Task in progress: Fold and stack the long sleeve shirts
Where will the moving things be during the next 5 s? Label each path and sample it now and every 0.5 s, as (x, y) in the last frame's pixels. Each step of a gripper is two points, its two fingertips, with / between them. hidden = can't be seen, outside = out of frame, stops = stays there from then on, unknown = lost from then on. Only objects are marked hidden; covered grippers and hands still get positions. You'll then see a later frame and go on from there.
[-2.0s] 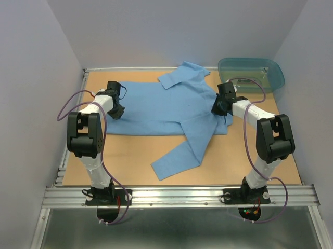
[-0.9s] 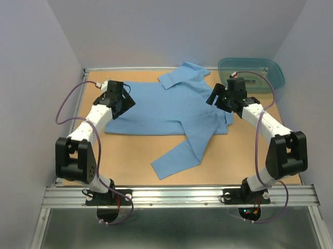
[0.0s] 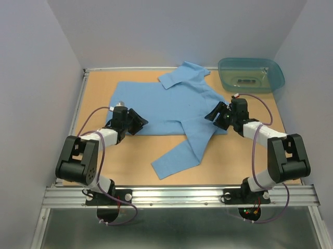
light blue long sleeve shirt: (172, 115) (172, 116) (176, 117) (176, 117) (176, 117) (176, 116) (176, 115) (175, 109) stops
robot's left gripper: (142, 126)/(147, 121) (117, 132)/(120, 126) (104, 136)/(109, 125) (159, 136)/(174, 142) (173, 162)/(181, 172) (177, 165)/(181, 171) (179, 163)/(179, 163) (179, 108)/(179, 108) (175, 95)/(175, 95) (175, 82)/(175, 82) (160, 96)/(160, 86)
robot's right gripper: (205, 117)/(213, 123) (209, 123)/(215, 129) (216, 122)/(223, 130) (225, 110)/(237, 116) (225, 113)/(238, 120) (225, 113)/(238, 120) (225, 113)/(238, 120) (227, 111)/(240, 117) (220, 115)/(232, 122) (215, 116)/(226, 122) (214, 115)/(225, 121)

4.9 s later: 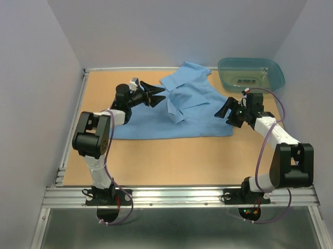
robot's left gripper: (165, 96)/(164, 89) (153, 98)/(166, 96) (160, 118)/(171, 117) (169, 118)/(169, 118) (155, 101)/(155, 101) (174, 113)/(174, 113) (146, 91)/(151, 79) (152, 100)/(167, 103) (155, 119)/(164, 127) (155, 122)/(162, 129) (155, 125)/(155, 125)
robot's right gripper: (215, 115)/(225, 121) (207, 111)/(218, 115) (208, 112)/(220, 115) (209, 114)/(221, 117) (210, 114)/(222, 118) (209, 114)/(221, 118) (211, 111)/(224, 114) (197, 116)/(210, 114) (201, 113)/(214, 112) stops

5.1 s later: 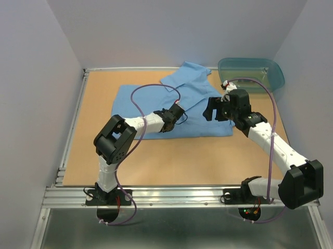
robot's left gripper: (155, 123)/(155, 123) (160, 107)/(160, 107) (160, 121)/(160, 121) (156, 114)/(156, 114) (166, 85)/(166, 85) (149, 105)/(149, 105) (147, 109)/(147, 109) (160, 80)/(160, 80) (176, 54)/(176, 54) (158, 51)/(158, 51) (176, 71)/(176, 71)
robot's right gripper: (203, 114)/(217, 113) (210, 110)/(225, 110) (211, 108)/(226, 109) (211, 107)/(226, 109) (215, 105)/(231, 106) (213, 110)/(228, 111) (210, 115)/(221, 119) (213, 107)/(224, 114) (219, 101)/(232, 107) (220, 103)/(234, 108) (219, 104)/(232, 109)

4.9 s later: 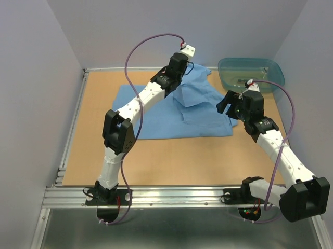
robot's left gripper: (175, 70)/(175, 70) (153, 83)/(153, 83) (144, 116)/(144, 116) (142, 111)/(142, 111) (146, 97)/(146, 97) (130, 114)/(143, 120) (122, 126)/(134, 121) (128, 131)/(138, 126) (132, 130)/(136, 127) (134, 131)/(138, 128) (138, 132)/(141, 130)
robot's right gripper: (219, 104)/(232, 109) (217, 106)/(231, 110) (214, 108)/(227, 112) (213, 108)/(226, 112) (213, 108)/(225, 112) (212, 109)/(225, 113) (212, 109)/(224, 113) stops

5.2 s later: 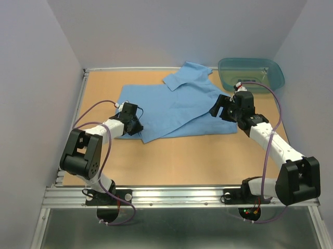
robot's left gripper: (138, 131)/(141, 129) (140, 129)/(140, 129) (137, 109)/(137, 109) (132, 115)/(132, 115) (131, 115)/(131, 115) (125, 119)/(130, 119) (131, 108)/(142, 107) (139, 124)/(148, 121) (136, 124)/(144, 120) (134, 127)/(143, 122) (133, 129)/(142, 125)
robot's right gripper: (210, 111)/(222, 114) (210, 110)/(222, 114) (210, 110)/(222, 114) (210, 110)/(222, 114) (210, 110)/(222, 114) (209, 111)/(221, 114) (200, 108)/(210, 112) (192, 104)/(199, 111) (213, 108)/(219, 116) (172, 92)/(178, 96) (192, 102)/(197, 108)

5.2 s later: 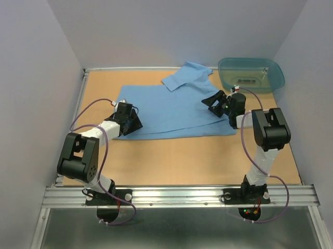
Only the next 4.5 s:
light blue long sleeve shirt: (176, 107) (176, 107) (176, 108) (181, 120) (182, 124) (182, 125) (181, 127) (179, 130) stops
robot's left gripper: (132, 130)/(140, 126) (133, 114)/(143, 112) (135, 125)/(146, 124) (133, 142)/(144, 141) (121, 117)/(137, 113) (129, 104)/(143, 101) (124, 120)/(137, 116) (118, 123)/(132, 120) (193, 123)/(204, 134) (202, 147)/(208, 160)
robot's right gripper: (201, 101)/(207, 108) (206, 107)/(216, 110) (200, 124)/(211, 124) (203, 142)/(216, 142) (212, 118)/(225, 119) (210, 107)/(222, 109) (204, 125)/(216, 126) (211, 122)/(222, 124) (220, 110)/(228, 112) (220, 105)/(227, 107)

